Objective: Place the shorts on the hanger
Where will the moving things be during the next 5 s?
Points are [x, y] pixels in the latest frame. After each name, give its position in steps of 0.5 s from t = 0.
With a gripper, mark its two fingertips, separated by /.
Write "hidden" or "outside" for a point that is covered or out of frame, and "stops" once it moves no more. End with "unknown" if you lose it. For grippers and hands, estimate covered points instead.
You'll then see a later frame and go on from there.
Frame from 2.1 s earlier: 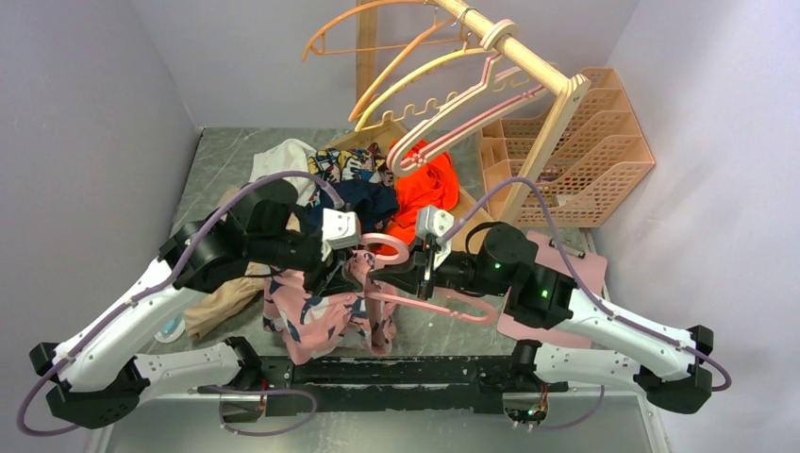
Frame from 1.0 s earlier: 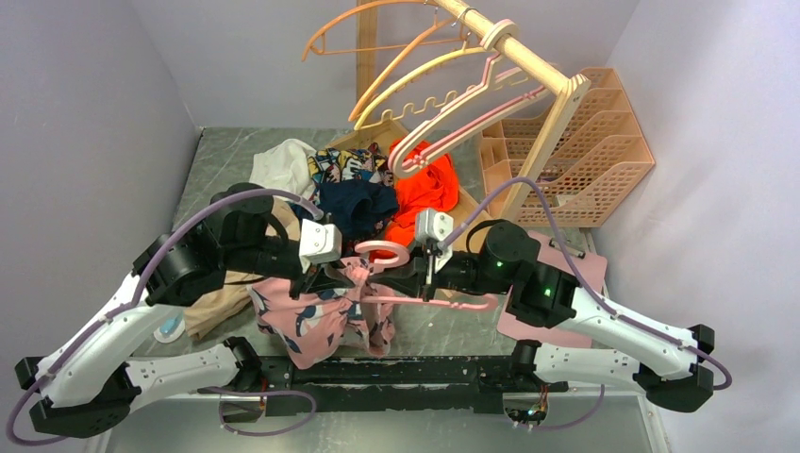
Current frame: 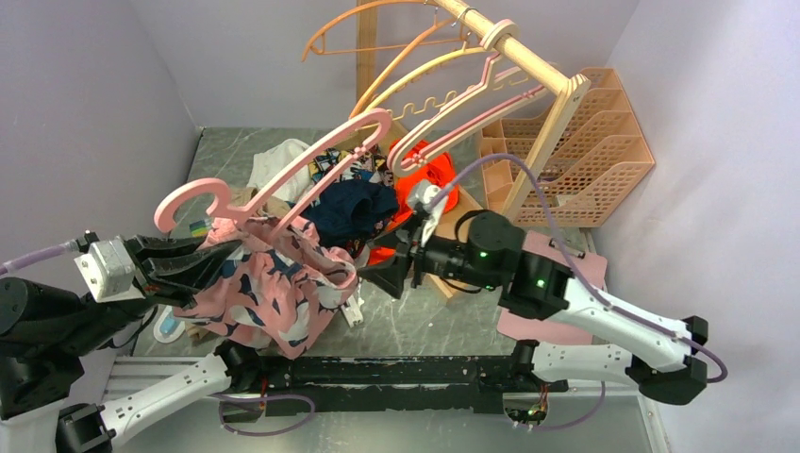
pink shark-print shorts: [266, 283] [251, 282] [252, 282] [284, 289] [302, 291] [317, 291] [339, 287] [354, 292] [365, 301] [370, 308] [371, 308]
thick pink plastic hanger: [269, 210] [246, 199] [247, 200] [272, 239] [290, 256] [308, 263] [335, 262] [348, 268] [359, 275] [372, 280] [374, 279]
robot's left gripper: [239, 232]/[241, 234] [221, 224]/[223, 226] [221, 224]/[223, 226] [236, 256]/[238, 259] [257, 274]/[258, 277] [279, 277]/[280, 279] [312, 271]/[312, 273] [313, 268]/[314, 271] [333, 284]/[333, 287] [338, 279]/[338, 281] [344, 281]/[344, 284]
robot's right gripper: [358, 270]/[373, 241] [338, 259]/[355, 242] [339, 250]/[340, 249] [393, 207]/[393, 207] [419, 206]/[419, 205] [433, 207]/[433, 207] [373, 215]/[373, 215] [353, 245]/[371, 218] [380, 268]/[387, 227] [359, 267]/[359, 258] [351, 267]/[352, 263]

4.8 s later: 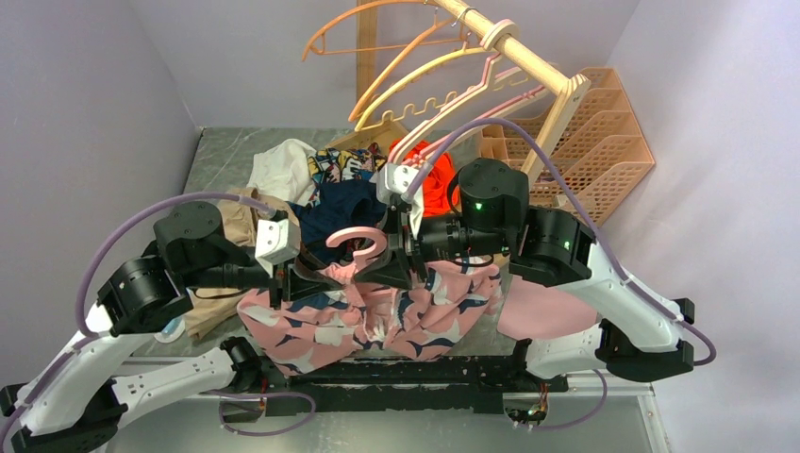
pink shark-print shorts: [369, 309] [376, 304] [382, 300] [387, 296] [388, 300] [382, 306] [379, 309] [374, 309] [362, 301] [349, 290] [338, 280]
thick pink plastic hanger: [371, 282] [381, 273] [389, 265] [393, 264] [388, 267] [382, 272] [379, 273] [369, 265] [350, 259] [333, 253] [317, 248]
robot's left gripper: [343, 279]/[343, 282] [339, 257]/[341, 290] [264, 230]/[279, 274] [254, 233]/[257, 237] [233, 203]/[257, 258] [372, 225]/[372, 271] [372, 246]/[368, 277] [365, 261]/[365, 263] [320, 244]/[321, 246] [312, 240]/[313, 242] [307, 244]/[308, 246]
robot's right gripper: [354, 277]/[355, 257] [357, 263]/[357, 262] [376, 241]/[376, 240] [386, 237]/[386, 236] [381, 242]/[382, 241] [373, 251]/[373, 249] [369, 251]/[370, 249] [364, 255]/[368, 239] [414, 240]/[427, 215] [426, 223]/[443, 204] [442, 216]/[458, 202]

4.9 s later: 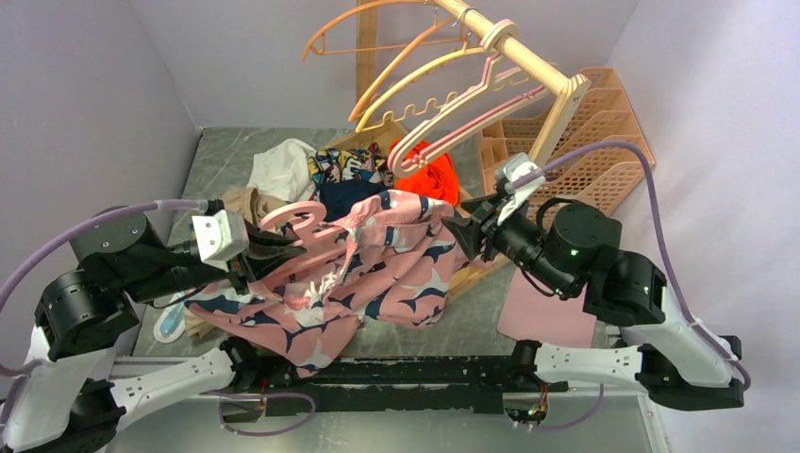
pink shark-print shorts: [338, 280] [338, 280] [336, 284] [335, 298] [337, 301] [339, 304] [339, 305] [340, 304] [340, 298] [355, 276] [368, 286]
thick pink plastic hanger: [318, 248] [316, 249] [316, 251] [332, 260] [336, 262] [340, 265] [341, 267] [342, 268] [337, 266] [327, 248] [350, 250]
robot's left gripper: [307, 244]/[308, 246] [305, 245]/[306, 247] [304, 246]/[305, 248] [322, 258]/[323, 260] [328, 263]/[328, 265] [330, 264]/[330, 266] [331, 265]/[331, 267] [332, 268]/[333, 270] [330, 268]/[330, 270] [315, 245]/[315, 248] [349, 250]/[349, 252]
robot's right gripper: [443, 216]/[459, 202] [451, 208]/[451, 208] [452, 218]/[482, 200] [421, 238]/[438, 205] [397, 255]/[403, 238] [394, 259]/[404, 230] [390, 252]/[393, 243] [397, 233]/[397, 233] [393, 229]/[420, 200] [411, 217]/[425, 168] [352, 259]/[356, 229]

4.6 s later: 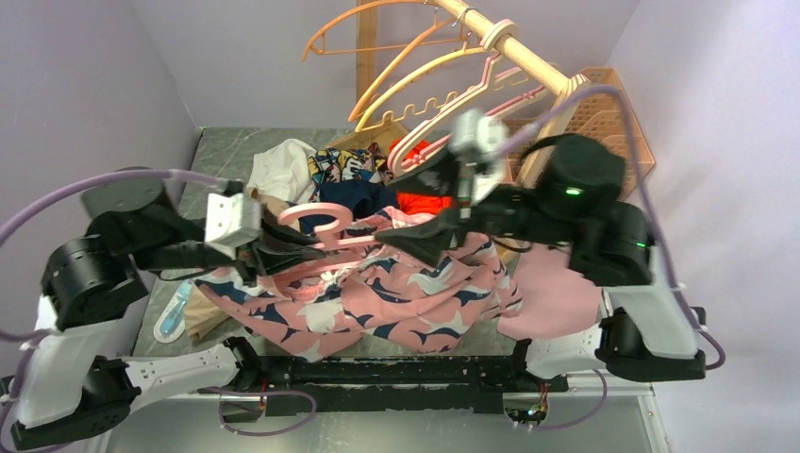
pink shark-print shorts: [362, 282] [370, 288] [377, 294] [392, 296] [411, 294] [430, 292] [439, 295] [436, 297] [415, 285] [389, 275] [428, 293]
thick pink plastic hanger: [339, 252] [354, 250] [370, 247] [386, 244] [400, 242] [413, 241] [418, 245] [417, 243] [403, 225] [377, 207] [416, 226]
robot's left gripper: [328, 249]/[328, 251] [352, 249]/[352, 251] [358, 249]/[358, 251] [294, 202]/[301, 273] [106, 218]/[136, 318] [257, 194]/[270, 263] [334, 218]/[336, 238] [346, 217]/[349, 244] [253, 207]/[266, 256] [310, 212]/[318, 239] [302, 195]/[314, 227]
robot's right gripper: [376, 234]/[387, 186] [357, 254]/[360, 235] [351, 240]/[352, 237] [372, 228]/[372, 226] [414, 187]/[415, 185] [402, 215]/[402, 214] [404, 231]/[404, 229] [404, 235]/[404, 233] [394, 206]/[395, 205] [356, 185]/[356, 184] [404, 210]/[404, 209]

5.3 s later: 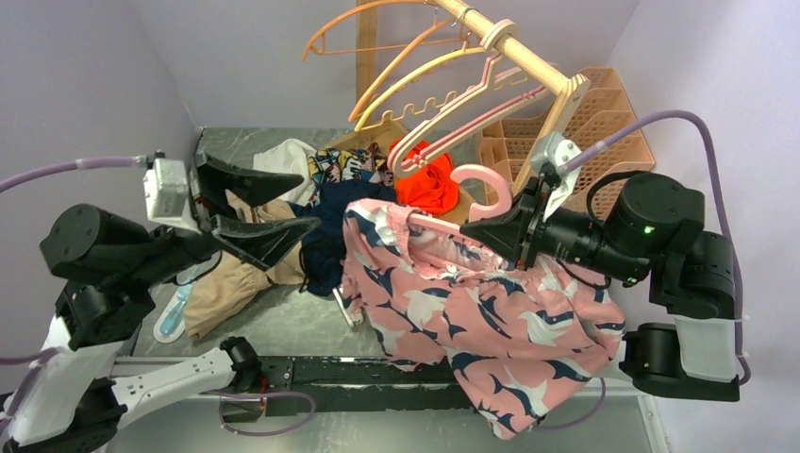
pink shark-print shorts: [480, 303] [491, 334] [475, 334] [481, 303] [477, 300] [479, 314] [481, 329] [481, 334] [453, 309] [388, 249] [364, 221]
thick pink plastic hanger: [475, 243] [470, 279] [455, 278] [466, 240] [460, 238] [458, 258] [456, 278] [454, 283] [433, 248] [369, 197] [353, 171]
robot's left gripper: [306, 176]/[321, 215] [398, 210]/[393, 259] [419, 251]/[405, 298] [345, 210]/[348, 270] [356, 212]/[363, 245] [360, 208]/[369, 258] [422, 251]/[410, 298] [417, 272]/[410, 296] [401, 255]/[401, 259] [336, 216]/[337, 219] [316, 199]/[318, 202]
robot's right gripper: [461, 223]/[462, 222] [454, 265]/[454, 264] [438, 264]/[438, 263] [458, 223]/[459, 222] [407, 205]/[408, 205] [441, 247]/[441, 246] [439, 274]/[439, 273] [439, 271]/[439, 270] [442, 283]/[457, 231] [495, 211]/[528, 179] [512, 203]/[550, 179]

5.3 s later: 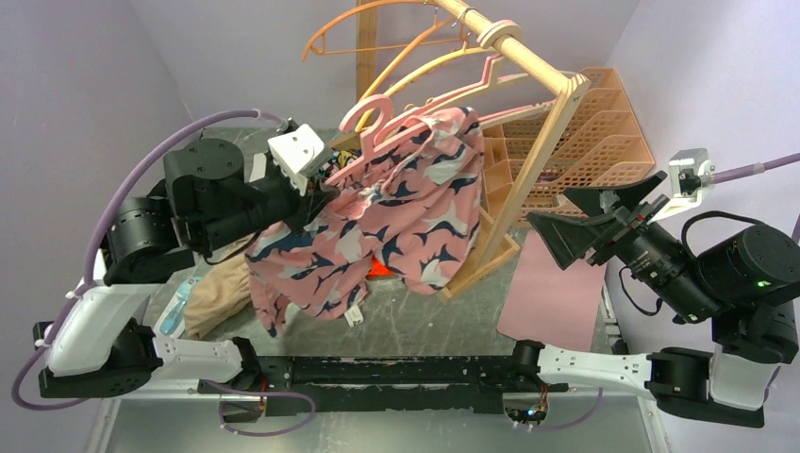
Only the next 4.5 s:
pink shark-print shorts: [372, 219] [405, 223] [432, 221] [453, 208] [472, 204] [489, 196] [505, 186] [542, 172] [565, 153] [552, 159]
thick pink plastic hanger: [374, 164] [430, 164] [473, 157] [489, 145] [502, 137] [518, 131] [533, 125] [560, 109] [575, 98] [562, 108]
robot's left gripper: [339, 187]/[341, 191] [409, 183]/[411, 186] [446, 173]/[448, 175] [464, 162]/[466, 164] [479, 156]/[481, 159] [499, 148]/[501, 151] [512, 140]/[514, 143] [528, 132]/[530, 134] [542, 124]/[543, 127] [529, 134]/[531, 137]
robot's right gripper: [530, 209]/[565, 186] [543, 207]/[575, 184] [523, 208]/[557, 182] [537, 209]/[566, 178] [565, 208]/[589, 175] [564, 210]/[587, 177] [561, 211]/[584, 178] [557, 210]/[581, 178] [559, 210]/[585, 179] [565, 207]/[591, 178]

